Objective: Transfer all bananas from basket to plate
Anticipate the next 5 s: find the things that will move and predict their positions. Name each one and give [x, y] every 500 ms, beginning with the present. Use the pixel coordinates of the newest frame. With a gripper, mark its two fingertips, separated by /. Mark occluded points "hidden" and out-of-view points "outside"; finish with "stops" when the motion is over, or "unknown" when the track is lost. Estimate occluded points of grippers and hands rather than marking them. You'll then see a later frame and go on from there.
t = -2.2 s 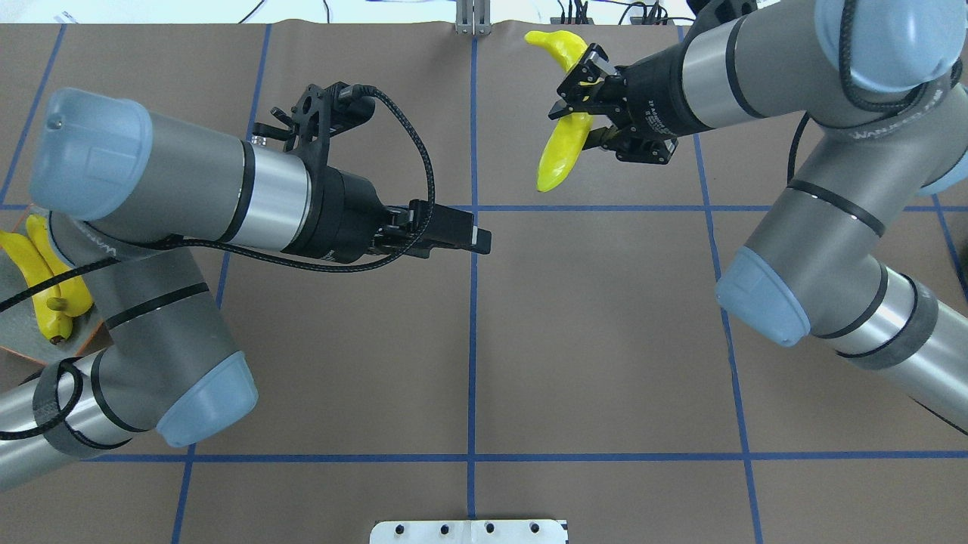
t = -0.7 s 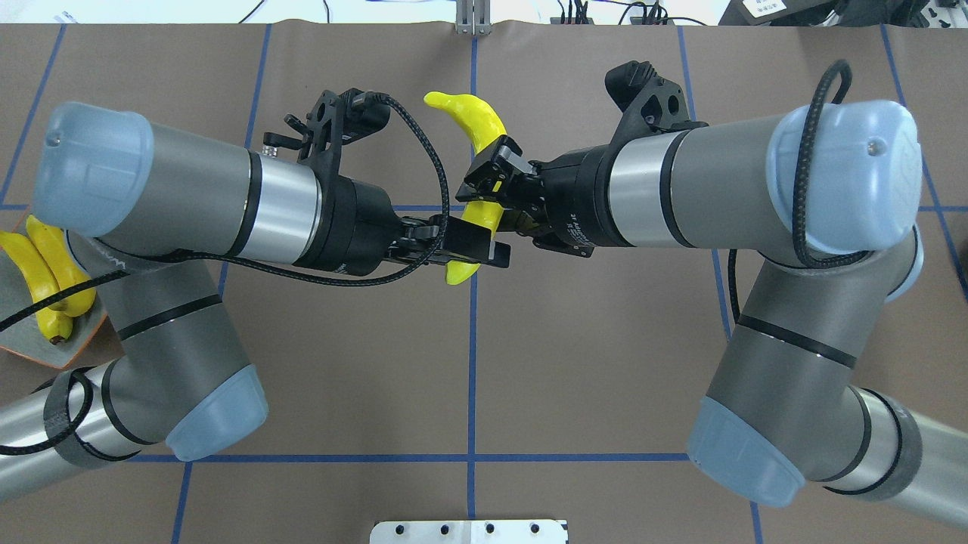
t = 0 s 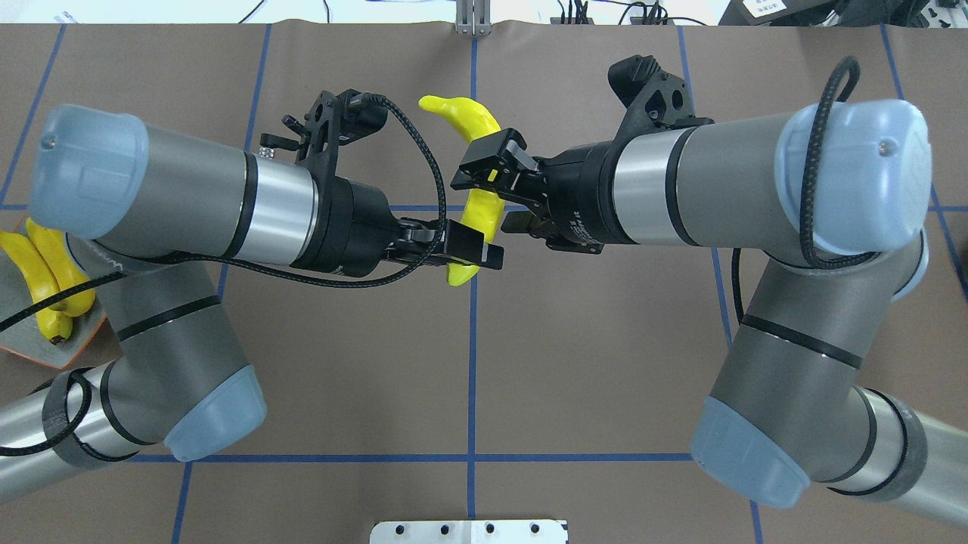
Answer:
bright greenish-yellow banana: [479, 184] [472, 187] [380, 204] [266, 226] [134, 253] [79, 254] [74, 251] [81, 262] stops
robot's left gripper: [474, 255]/[497, 254] [463, 257]/[486, 257] [372, 280]/[393, 279] [244, 288]/[264, 284] [134, 311]/[156, 304] [88, 309]/[113, 302] [75, 306]/[103, 300] [44, 282]/[107, 276] [62, 243]/[121, 234] [74, 233]/[131, 225] [75, 229]/[133, 221]
robot's right gripper: [458, 185]/[499, 220] [476, 137]/[535, 192] [578, 116]/[632, 163] [705, 108]/[759, 137] [835, 105]/[891, 121] [942, 105]/outside outside outside outside outside outside

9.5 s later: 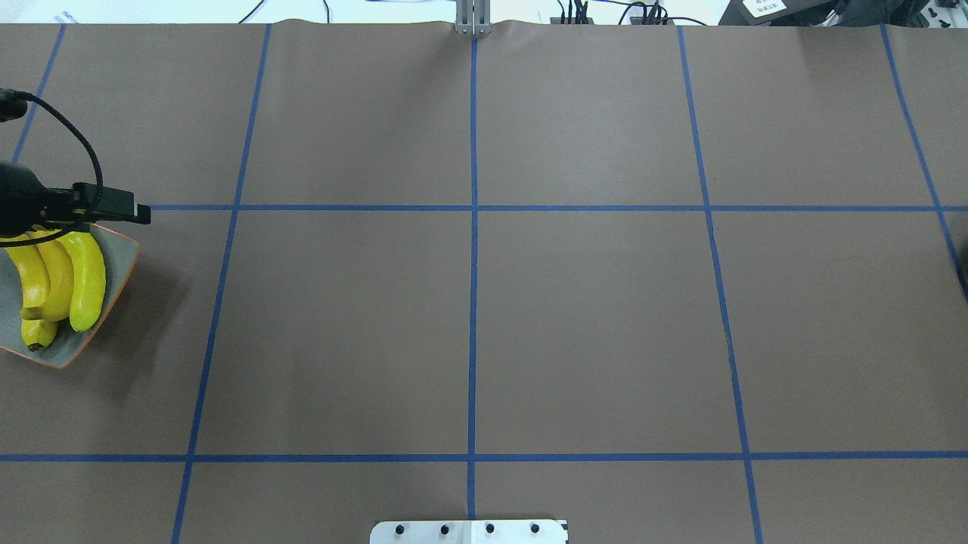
dark-tipped yellow banana: hidden hidden hidden [952, 67] [775, 68] [631, 97] [562, 149] [482, 197] [442, 219] [423, 228] [421, 234]
robot's left gripper: [90, 223]/[147, 216] [94, 221]/[151, 213] [113, 208]/[168, 200] [145, 195]/[199, 185] [226, 185]/[279, 169] [314, 181]/[368, 156] [354, 186]/[409, 161] [369, 194]/[425, 169] [383, 205]/[439, 182] [393, 212]/[445, 192] [413, 212]/[445, 201]
robot's right gripper: outside outside outside outside outside/[805, 12] [653, 29]/[666, 55] [565, 82]/[580, 107] [491, 119]/[509, 143] [452, 139]/[472, 163] [442, 140]/[463, 165] [437, 137]/[459, 162]

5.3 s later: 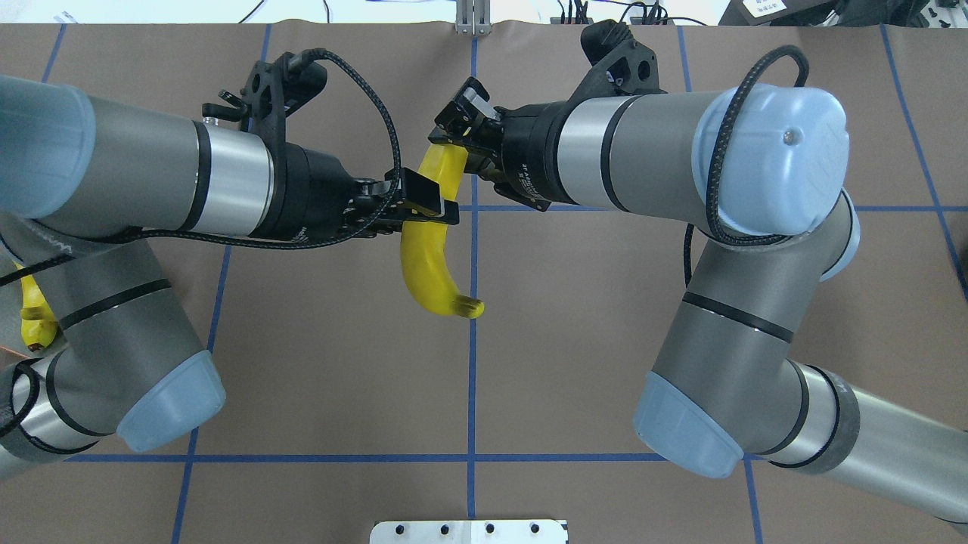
dark-tipped yellow banana: [428, 236] [432, 227] [388, 228] [283, 228] [191, 240] [80, 237] [18, 216] [23, 238] [30, 268] [33, 279] [33, 278]
robot's left gripper: [425, 221]/[453, 212] [425, 227]/[451, 219] [396, 233]/[420, 225] [276, 226]/[299, 225] [148, 233]/[170, 241] [54, 220]/[73, 239] [5, 217]/[20, 240] [9, 225]/[22, 247] [18, 232]/[33, 262] [17, 230]/[38, 273] outside
robot's right gripper: [436, 135]/[459, 160] [431, 100]/[487, 160] [519, 68]/[570, 126] [662, 80]/[715, 115] [858, 123]/[919, 134] outside outside outside outside outside outside

